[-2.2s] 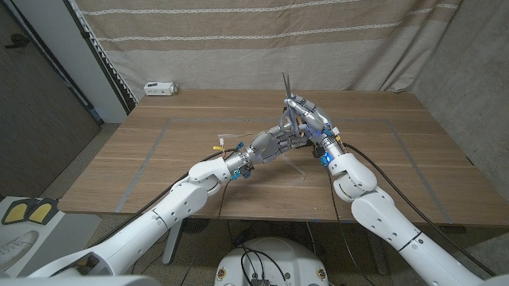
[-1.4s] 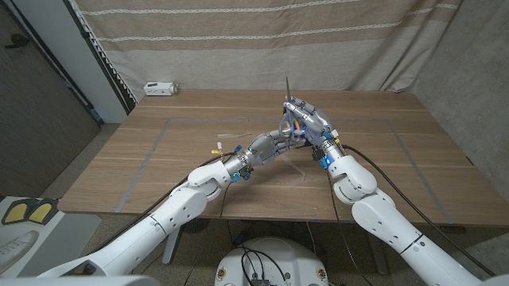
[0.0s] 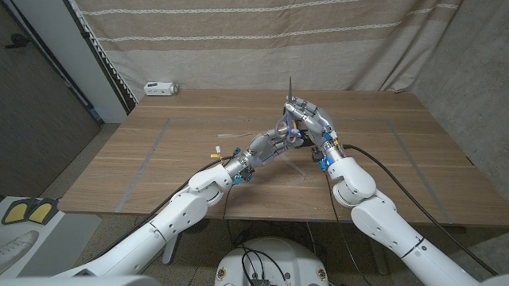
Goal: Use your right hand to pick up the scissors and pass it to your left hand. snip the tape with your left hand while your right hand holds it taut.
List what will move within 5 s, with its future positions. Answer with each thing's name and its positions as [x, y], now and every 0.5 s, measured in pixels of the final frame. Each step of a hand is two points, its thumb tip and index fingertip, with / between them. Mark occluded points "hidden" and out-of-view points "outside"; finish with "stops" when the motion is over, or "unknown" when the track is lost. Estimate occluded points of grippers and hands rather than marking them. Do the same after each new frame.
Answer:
robot's left hand: [294, 130] [294, 130] [296, 132] [299, 134] [300, 137] [301, 138] [299, 138] [299, 135] [297, 134] stops
robot's right hand: [284, 106] [283, 106] [280, 106] [278, 107] [277, 109] [277, 109] [274, 109] [272, 109] [272, 108] [276, 102] [280, 96]

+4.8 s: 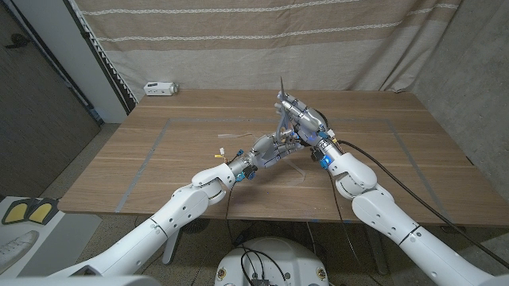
grey-handled scissors: [284, 118] [279, 125] [276, 125] [274, 123] [272, 121] [269, 120] [263, 120] [258, 118] [253, 117] [248, 120] [246, 118]
left robot hand: [293, 131]/[302, 140] [290, 130]/[299, 139] [287, 129]/[297, 136] [288, 127]/[297, 134] [293, 126]/[296, 135] [291, 124]/[293, 133] [286, 123]/[289, 132] [281, 122]/[285, 130] [278, 120]/[281, 129] [266, 121]/[276, 131] [261, 121]/[273, 131]
right robot hand: [282, 102]/[280, 95] [281, 101]/[285, 88] [286, 100]/[292, 87] [290, 98]/[297, 86] [292, 98]/[299, 86] stops

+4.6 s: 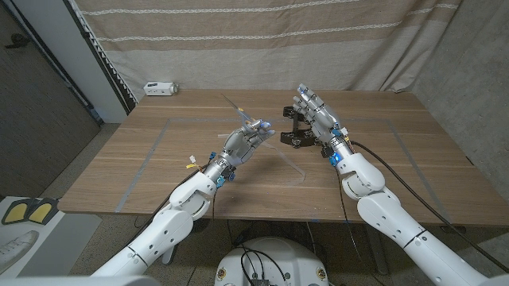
grey-handled scissors: [247, 121] [246, 117] [246, 114] [245, 112] [245, 112] [243, 113] [236, 116] [230, 119] [225, 120] stops
left robot hand: [262, 122]/[274, 132] [261, 121]/[273, 131] [259, 121]/[271, 131] [258, 121]/[270, 130] [255, 120]/[268, 131] [248, 118]/[264, 131] [238, 116]/[259, 132] [228, 113]/[253, 132] [221, 112]/[250, 133] [219, 113]/[248, 135] [217, 113]/[247, 136]

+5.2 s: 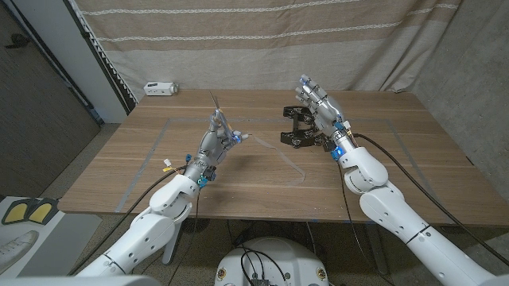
grey-handled scissors: [222, 122] [220, 124] [219, 126] [218, 129] [219, 132] [219, 135] [219, 136] [220, 137] stops
left robot hand: [216, 114]/[247, 136] [215, 116]/[246, 140] [213, 118]/[246, 143] [213, 121]/[245, 147] [213, 124]/[245, 150] [213, 126]/[246, 152] [214, 128]/[246, 154] [215, 129]/[247, 154] [216, 129]/[248, 155] stops
right robot hand: [297, 89]/[304, 76] [298, 91]/[303, 80] [298, 93]/[303, 84] [298, 97]/[301, 89] [294, 104]/[296, 94] [289, 111]/[291, 100] [285, 116]/[287, 104] [285, 121]/[286, 109] [285, 125]/[284, 113] [284, 130]/[284, 118] [282, 135]/[284, 123]

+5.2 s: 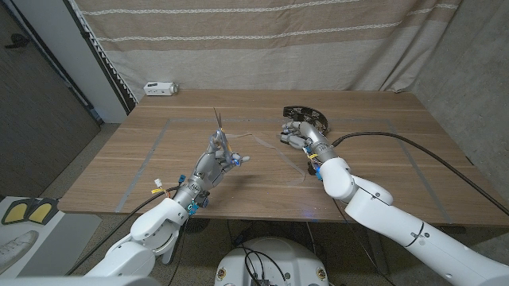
right robot hand: [282, 137]/[283, 126] [280, 140]/[283, 129] [278, 142]/[282, 132] [277, 144]/[282, 134] [276, 146]/[282, 136] [275, 148]/[282, 137] [274, 150]/[281, 139] [273, 151]/[281, 141] [272, 153]/[280, 143] stops

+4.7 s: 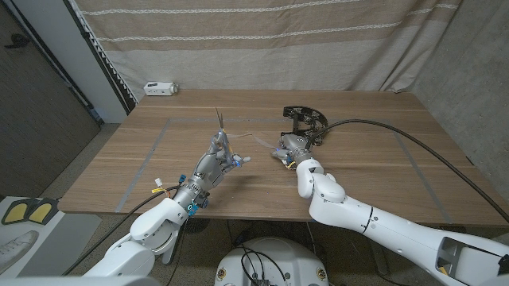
translucent tape strip: [270, 148] [270, 148] [270, 148] [270, 148] [270, 147] [270, 147] [268, 146] [268, 145] [269, 144] [268, 139] [267, 137]
right robot hand: [272, 154]/[279, 145] [272, 154]/[278, 147] [273, 154]/[278, 148] [274, 154]/[276, 148] [275, 153]/[274, 148] [275, 153]/[274, 148] [274, 150]/[272, 146] [273, 145]/[270, 141] [273, 137]/[271, 133] [273, 131]/[271, 128] [273, 128]/[270, 125]

